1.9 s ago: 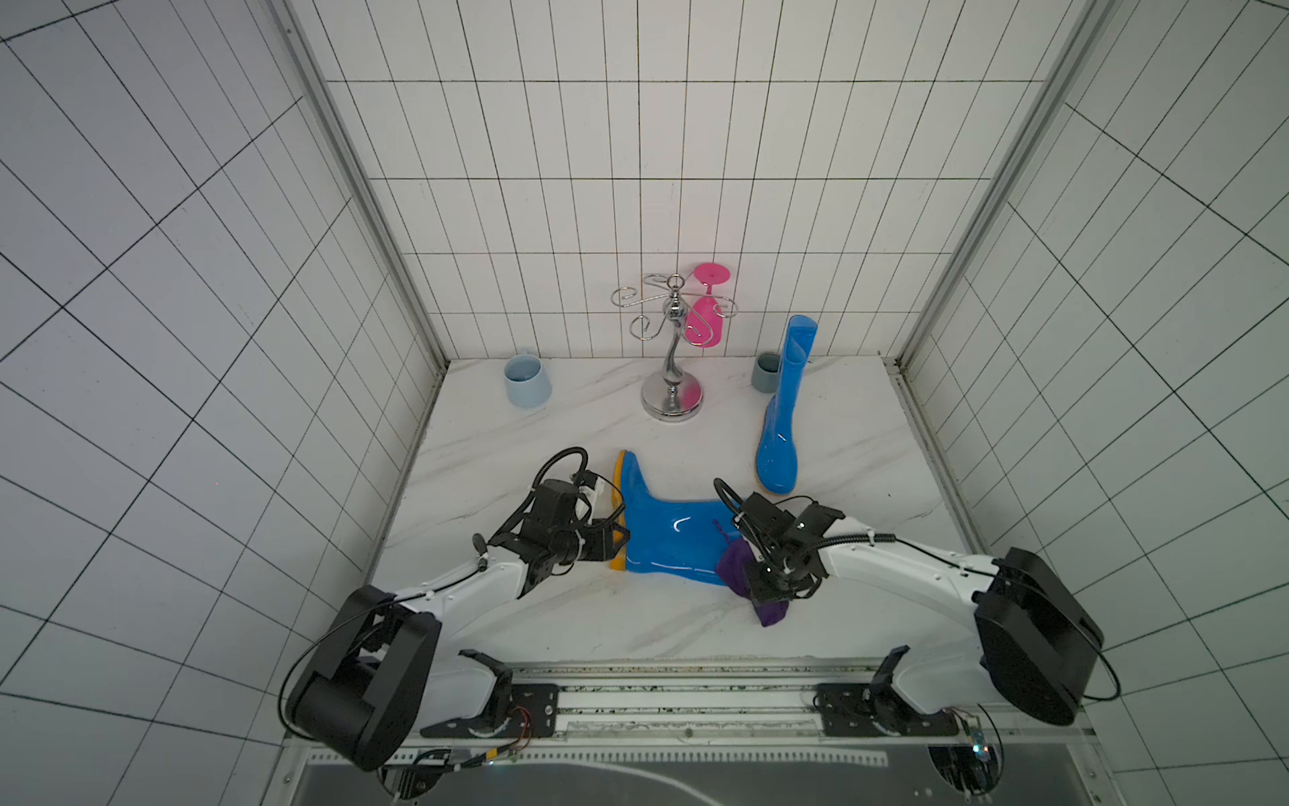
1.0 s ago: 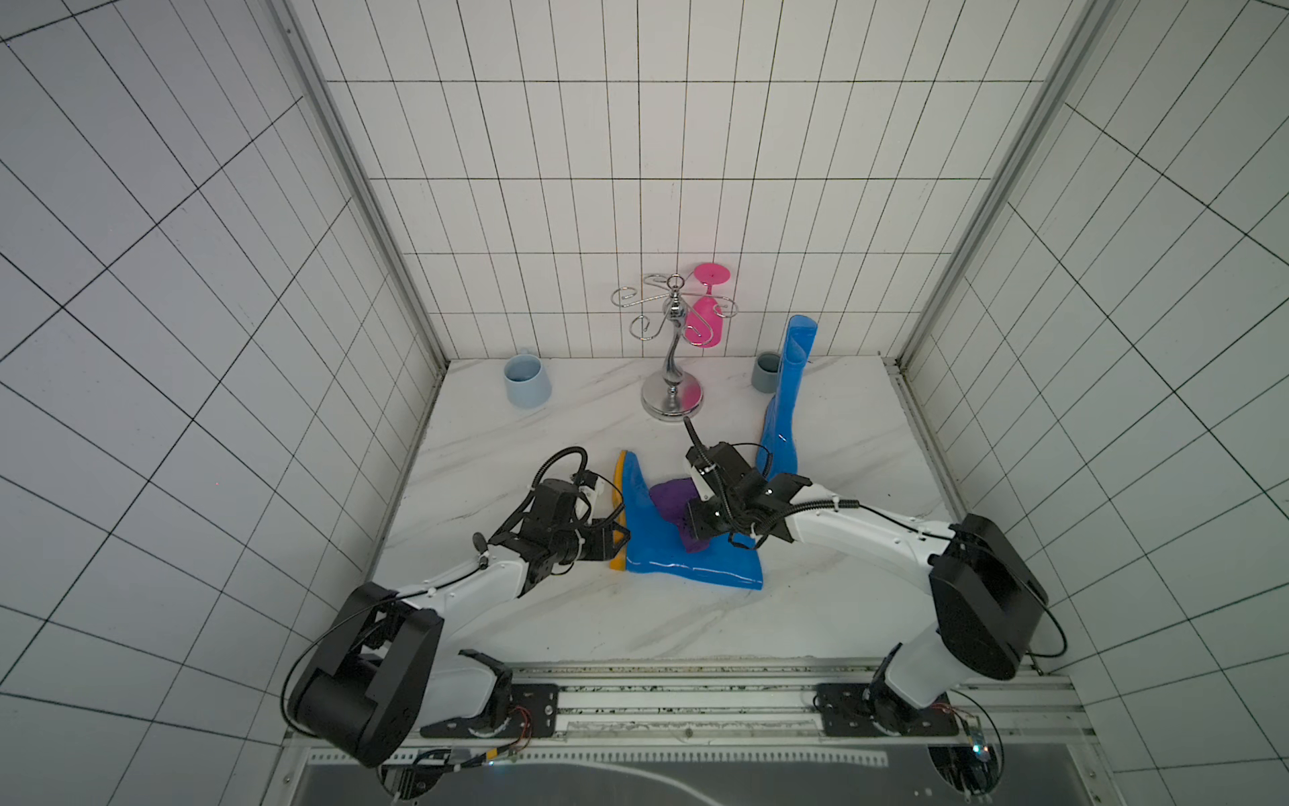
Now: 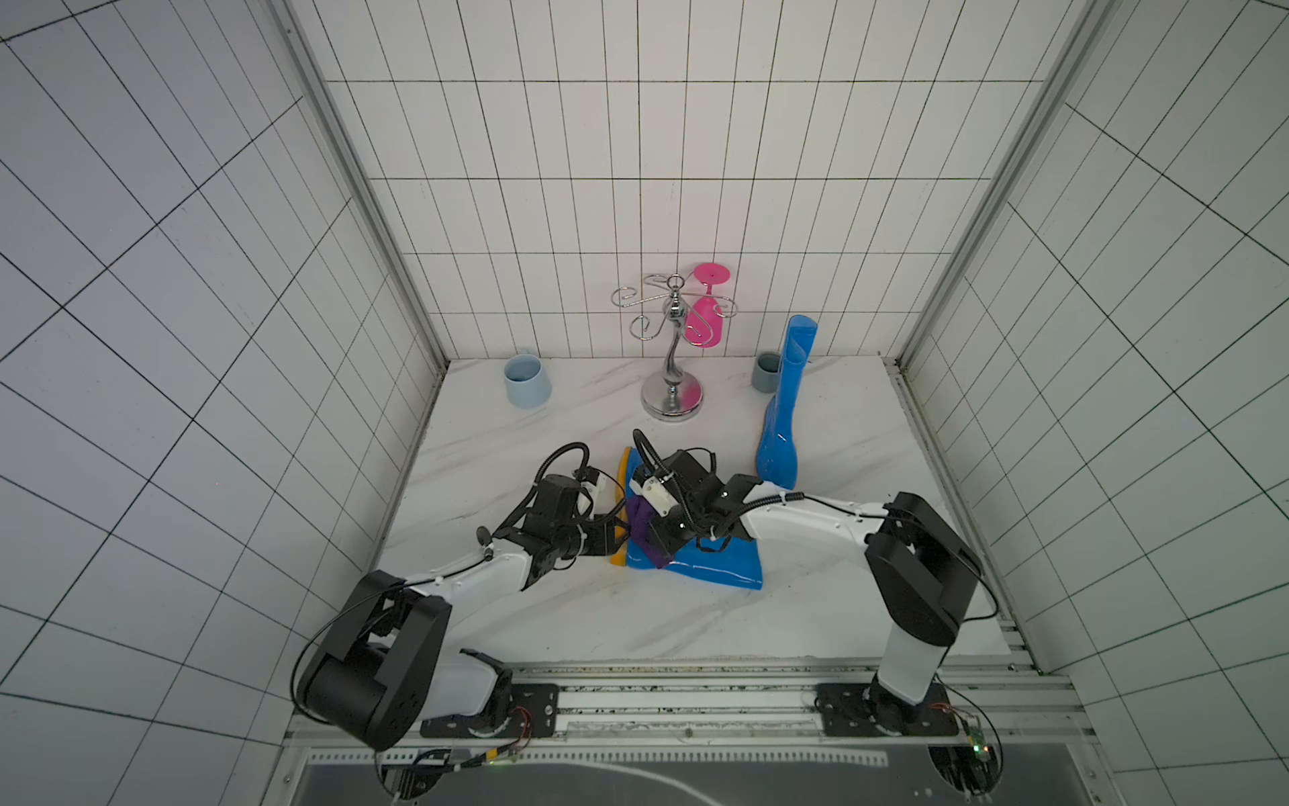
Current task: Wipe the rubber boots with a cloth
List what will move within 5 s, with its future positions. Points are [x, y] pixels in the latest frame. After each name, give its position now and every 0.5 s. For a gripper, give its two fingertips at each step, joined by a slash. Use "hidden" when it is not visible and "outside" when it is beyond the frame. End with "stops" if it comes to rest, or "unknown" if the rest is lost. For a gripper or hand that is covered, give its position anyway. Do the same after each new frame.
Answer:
purple cloth: [651, 528] [649, 521] [633, 490] [630, 473] [636, 458] [637, 452] [632, 447] [628, 462] [640, 508] [646, 519] [641, 438]
robot's right gripper: [646, 538]/[648, 537] [642, 529]/[643, 527] [631, 492]/[633, 491] [635, 484]/[637, 483] [643, 459]/[644, 459] [642, 455]/[644, 455] [640, 450]/[642, 449] [629, 472]/[631, 471] [642, 526]/[644, 525] [648, 542]/[650, 541] [642, 441]/[644, 440]

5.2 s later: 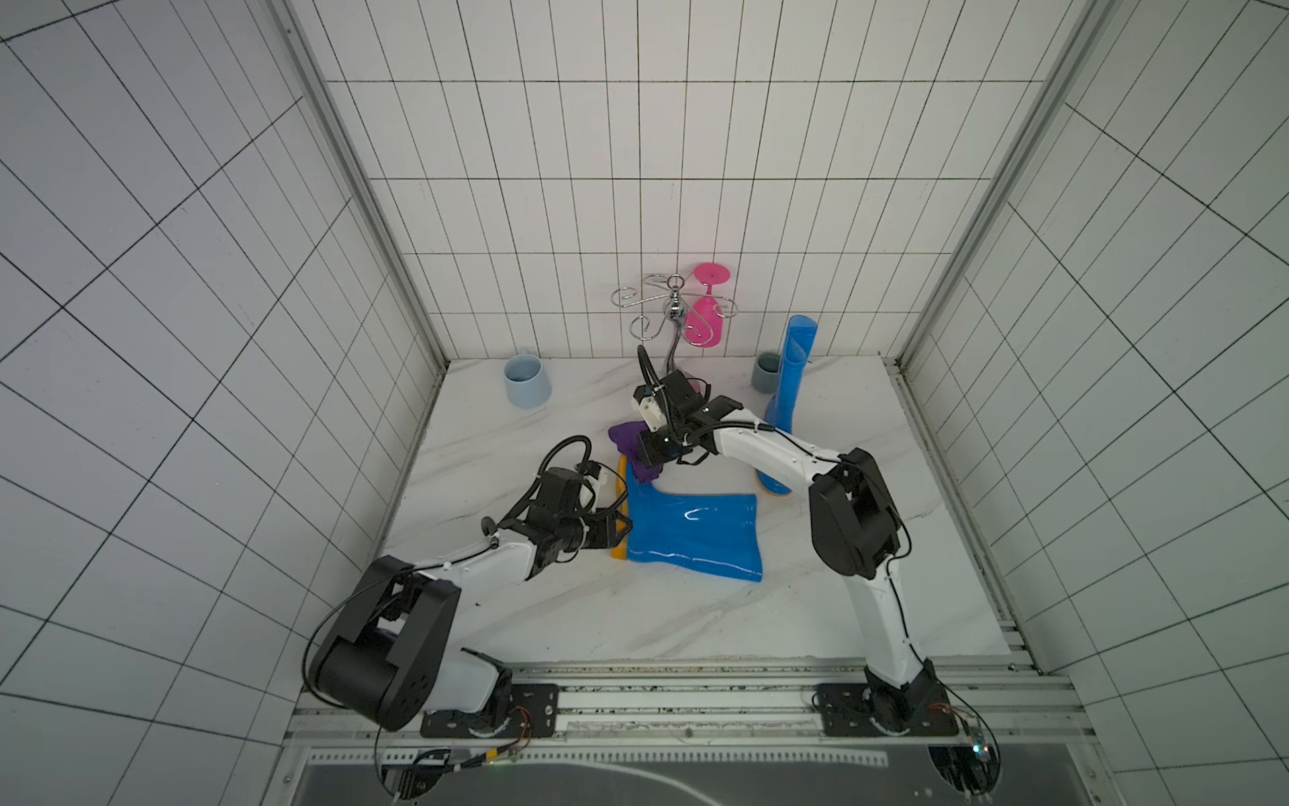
purple cloth: [637, 449] [644, 465] [686, 478] [728, 486] [788, 472] [843, 470] [852, 494] stops
robot's left gripper: [616, 526]/[631, 525] [617, 526]/[631, 525] [617, 526]/[632, 525] [618, 525]/[632, 524] [618, 525]/[632, 524] [618, 525]/[632, 524] [618, 525]/[632, 524] [617, 525]/[632, 523] [602, 511]/[624, 510] [709, 552]/[726, 581] [725, 568]/[731, 600]
robot's right gripper: [638, 455]/[640, 454] [648, 473]/[650, 472] [677, 494]/[679, 493] [743, 502]/[745, 502] [793, 475]/[796, 475] [845, 475]/[847, 475] [849, 498]/[852, 498] [839, 497]/[863, 500] [838, 461]/[864, 466] [836, 445]/[860, 451] [845, 438]/[867, 445]

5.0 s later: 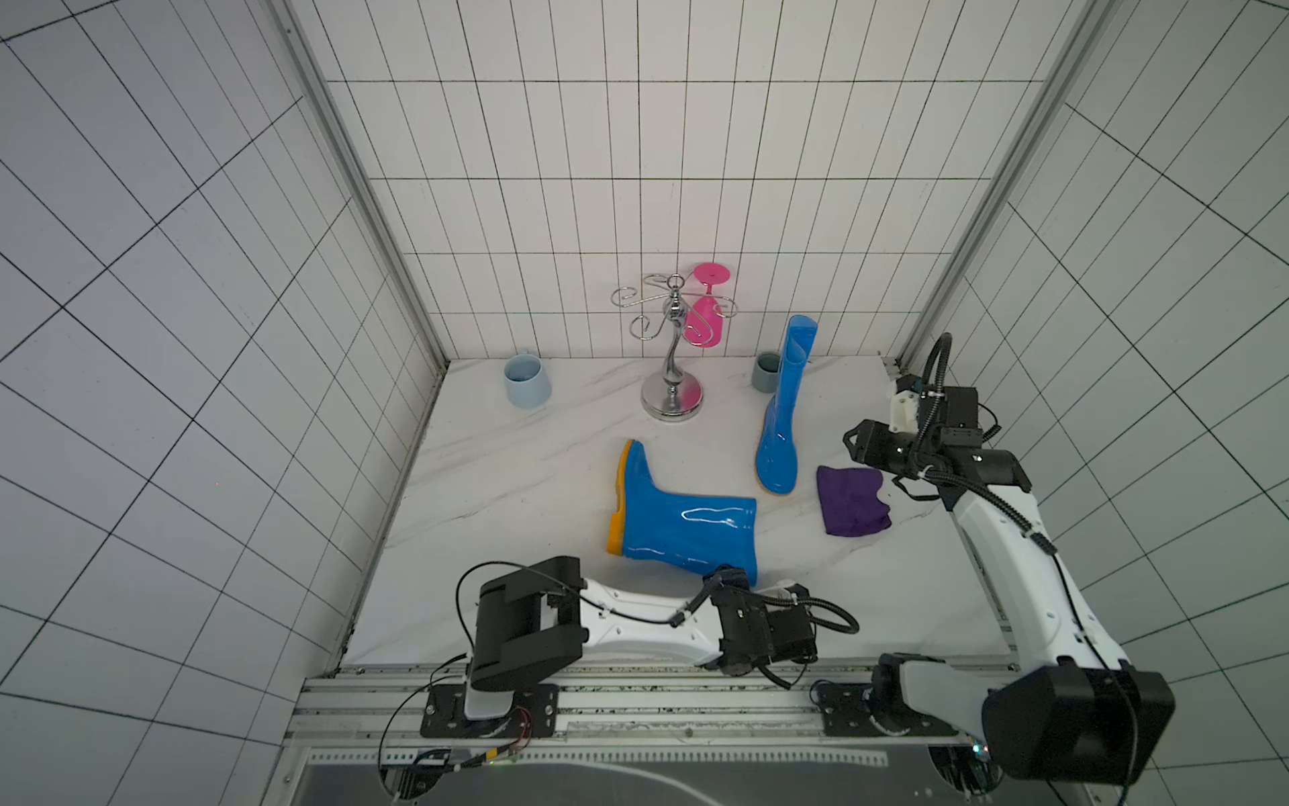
blue rubber boot with orange sole: [673, 524] [673, 524] [673, 522] [672, 509] [693, 492] [715, 495] [653, 499] [624, 503] [610, 510] [616, 508] [632, 498]
robot's left gripper: [724, 568]/[731, 600] [739, 585]/[744, 618] [746, 578]/[749, 607] [742, 570]/[742, 571] [763, 475]/[763, 475] [711, 486]/[712, 487] [573, 502]/[573, 502] [541, 529]/[542, 528] [529, 558]/[530, 557] [546, 550]/[547, 550] [565, 533]/[566, 532]
robot's right gripper: [845, 438]/[867, 445] [845, 436]/[867, 443] [845, 436]/[868, 443] [853, 436]/[876, 444] [881, 435]/[903, 446] [882, 440]/[904, 451] [879, 442]/[900, 453] [875, 449]/[896, 460] [871, 450]/[891, 462] [848, 464]/[869, 474] [838, 488]/[863, 498]

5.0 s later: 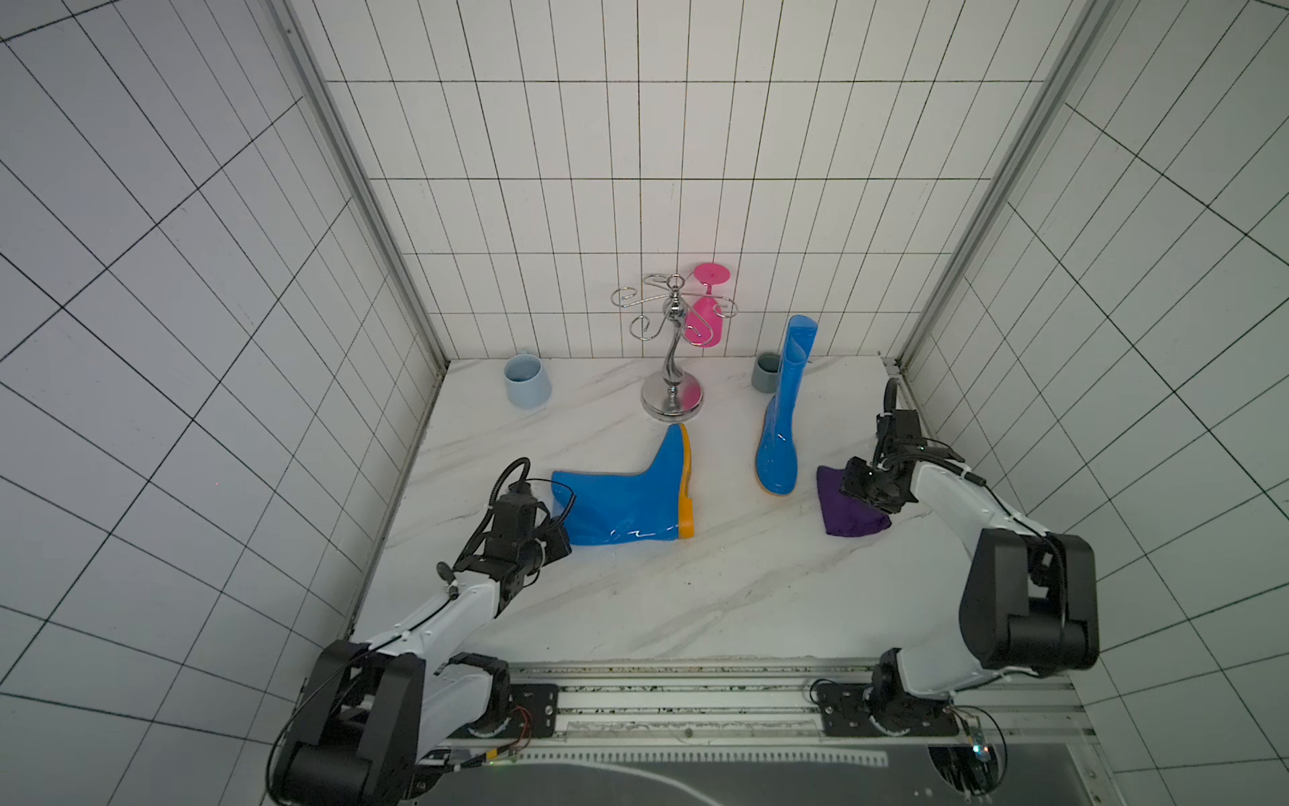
blue rubber boot with orange sole: [632, 498] [642, 489] [642, 488] [644, 488] [646, 488] [648, 488] [660, 492] stops
purple cloth: [852, 502] [852, 497] [852, 482] [811, 467] [743, 455] [675, 443] [636, 464] stops
robot's left gripper: [565, 533]/[566, 532] [559, 531]/[578, 522] [534, 510]/[561, 494] [559, 489]/[572, 480] [565, 487]/[573, 481] [577, 482]/[577, 481] [587, 489]/[588, 489] [585, 496]/[591, 490] stops
robot's right gripper: [838, 488]/[863, 498] [839, 502]/[854, 508] [844, 493]/[846, 494] [830, 477]/[833, 478] [751, 441]/[754, 441] [676, 447]/[679, 447] [629, 469]/[631, 468] stops

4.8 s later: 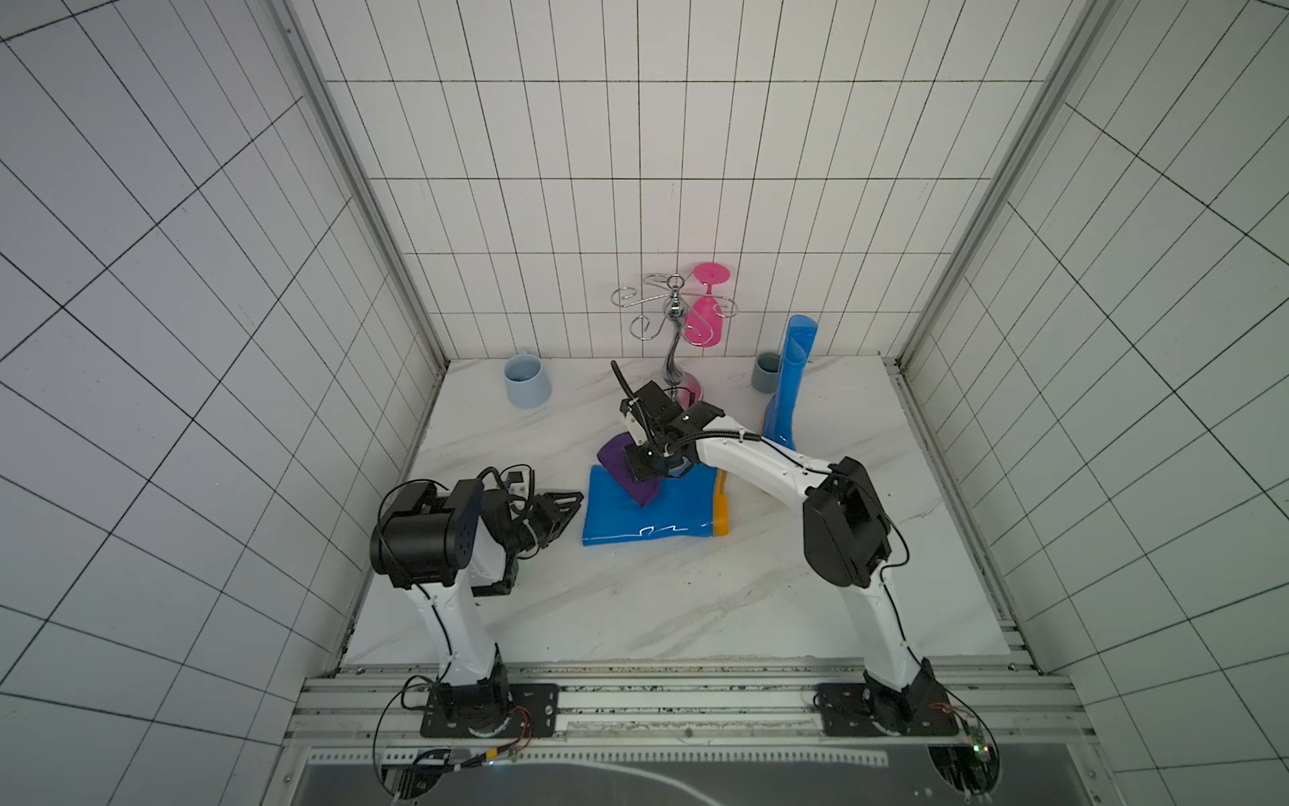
purple cloth: [632, 467] [634, 467] [628, 471] [621, 483] [650, 479] [707, 466] [660, 492] [635, 516] [691, 501] [669, 517] [648, 537]
robot's right gripper: [634, 469]/[636, 468] [634, 468]/[637, 467] [630, 471]/[632, 471] [621, 493]/[623, 492] [661, 485]/[663, 484] [718, 472]/[720, 471] [659, 491]/[662, 490] [625, 524]/[627, 523] [711, 506]/[713, 505] [673, 515]/[676, 514] [635, 541]/[637, 539]

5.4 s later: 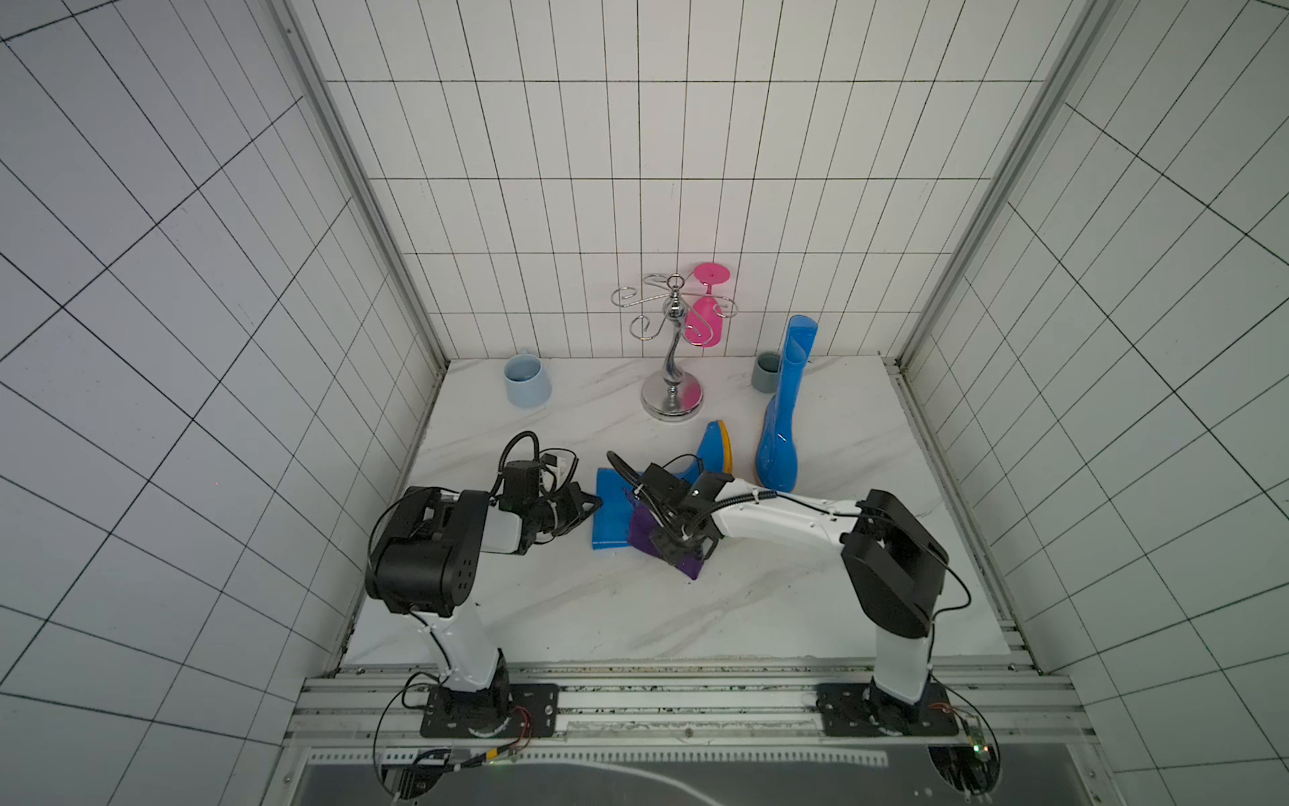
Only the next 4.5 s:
purple cloth: [667, 538] [721, 515] [710, 504] [701, 464] [702, 429] [712, 431] [708, 479] [708, 489] [706, 475] [701, 442]
robot's right gripper: [675, 542]/[678, 540] [732, 515]/[735, 514] [718, 506]/[720, 505] [708, 466]/[711, 465] [708, 421]/[710, 421] [715, 428]/[718, 427] [712, 485]/[715, 485] [712, 533]/[714, 532] [715, 438]/[718, 437] [706, 427]/[709, 426]

